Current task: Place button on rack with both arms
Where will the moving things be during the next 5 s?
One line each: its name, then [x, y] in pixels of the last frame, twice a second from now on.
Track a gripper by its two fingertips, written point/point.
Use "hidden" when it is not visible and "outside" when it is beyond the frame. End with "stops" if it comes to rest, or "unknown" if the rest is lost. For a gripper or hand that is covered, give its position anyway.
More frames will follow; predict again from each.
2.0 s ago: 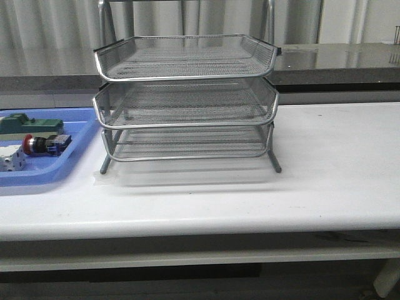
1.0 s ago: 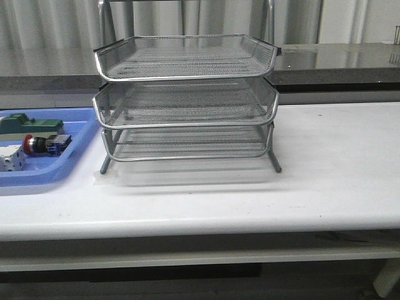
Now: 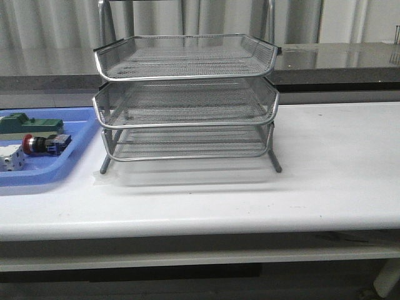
silver wire mesh tray: [186, 104] [186, 104] [186, 104] [186, 104] [186, 104] [185, 103] [184, 103] [184, 103] [184, 109] [185, 122] [186, 130]
robot's right gripper: outside outside [333, 62]/[359, 93] [282, 116]/[301, 145] [245, 113]/[262, 139] [239, 106]/[254, 131] [245, 113]/[252, 124] [243, 114]/[250, 125] [246, 134]/[252, 144] [261, 156]/[267, 168] [272, 162]/[280, 176]

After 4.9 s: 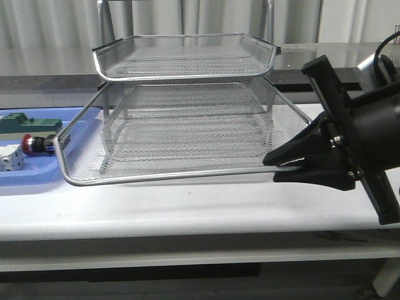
robot's right gripper: [272, 163]/[279, 176] [268, 164]/[291, 197] [283, 148]/[311, 180] [357, 141]/[396, 162] outside outside outside stops

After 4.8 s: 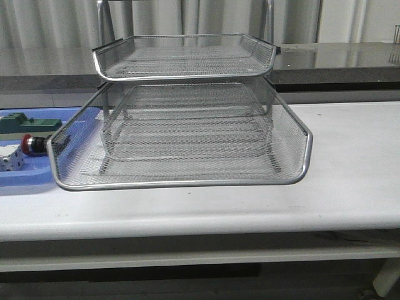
red-capped push button: [47, 144] [47, 144] [47, 144] [47, 144] [47, 144] [46, 144] [45, 144] [44, 145] [42, 139] [29, 84] [13, 20]
robot's left gripper: outside outside outside outside/[0, 52] [25, 74]/[36, 87] [39, 108]/[47, 121] [44, 123]/[51, 137] [54, 139]/[62, 151] [56, 139]/[62, 148] [43, 91]/[50, 98] [11, 14]/[21, 21]

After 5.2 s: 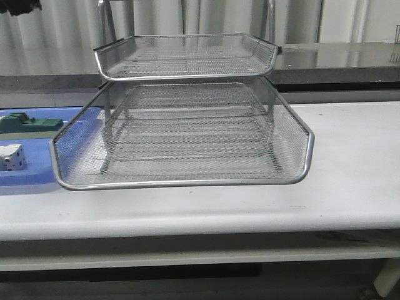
red-capped push button: [12, 2] [88, 9] [171, 95] [179, 116] [183, 129] stops
robot's left gripper: outside/[20, 0] outside [188, 80]/[198, 88] [194, 95]/[205, 106] [194, 92]/[209, 105] [182, 56]/[199, 65] outside outside outside outside outside

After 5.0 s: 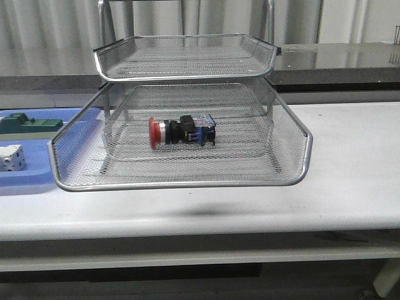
red-capped push button: [182, 131] [182, 131] [182, 131] [182, 131] [182, 131] [182, 131] [184, 113] [186, 96] stops
silver wire mesh tray: [182, 133] [182, 133] [182, 133] [182, 133] [182, 133] [182, 133] [184, 118] [185, 104] [186, 101] stops
robot's right gripper: outside outside outside outside [299, 182]/[299, 182] [246, 228]/[246, 228] [213, 197]/[213, 197] [209, 157]/[209, 157] [209, 139]/[209, 139] [223, 109]/[223, 109] [366, 49]/[366, 49]

